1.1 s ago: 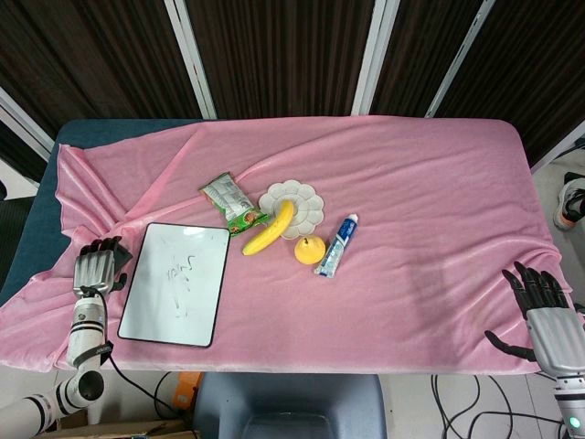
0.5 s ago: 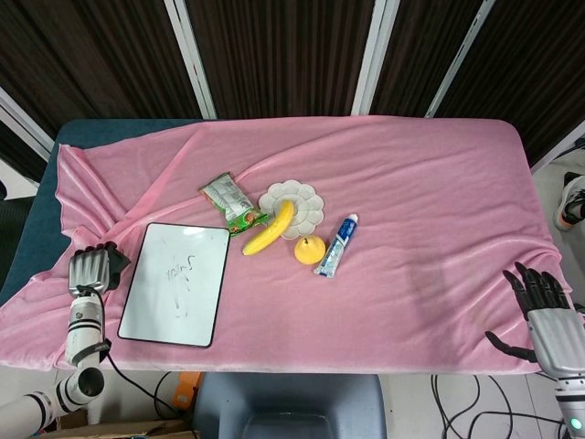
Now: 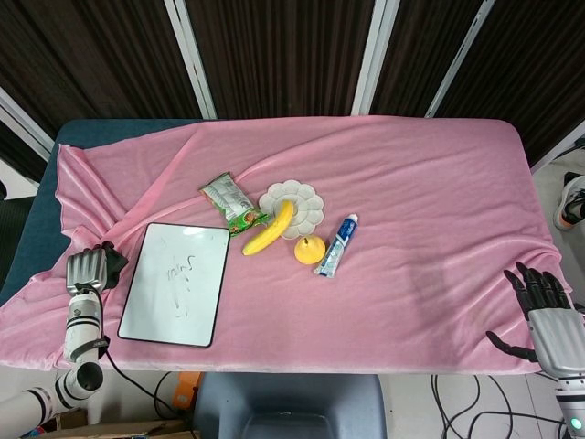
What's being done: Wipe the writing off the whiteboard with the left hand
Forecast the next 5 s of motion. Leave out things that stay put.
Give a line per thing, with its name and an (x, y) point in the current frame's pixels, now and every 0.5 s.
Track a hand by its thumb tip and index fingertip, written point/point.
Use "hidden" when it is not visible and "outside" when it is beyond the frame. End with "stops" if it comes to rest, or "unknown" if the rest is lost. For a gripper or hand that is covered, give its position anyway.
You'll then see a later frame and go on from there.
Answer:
black whiteboard eraser: (110, 262) (118, 262) (145, 266) (185, 284) (192, 277) (185, 261) (178, 245) (181, 251) (193, 275) (194, 304) (159, 275)
left robot hand: (114, 273)/(112, 246) (123, 274)/(120, 245) (149, 279)/(149, 247) (188, 297)/(193, 266) (196, 289)/(198, 259) (191, 273)/(190, 245) (186, 258)/(183, 230) (188, 263)/(186, 235) (197, 288)/(199, 259) (196, 317)/(202, 287) (163, 289)/(165, 257)

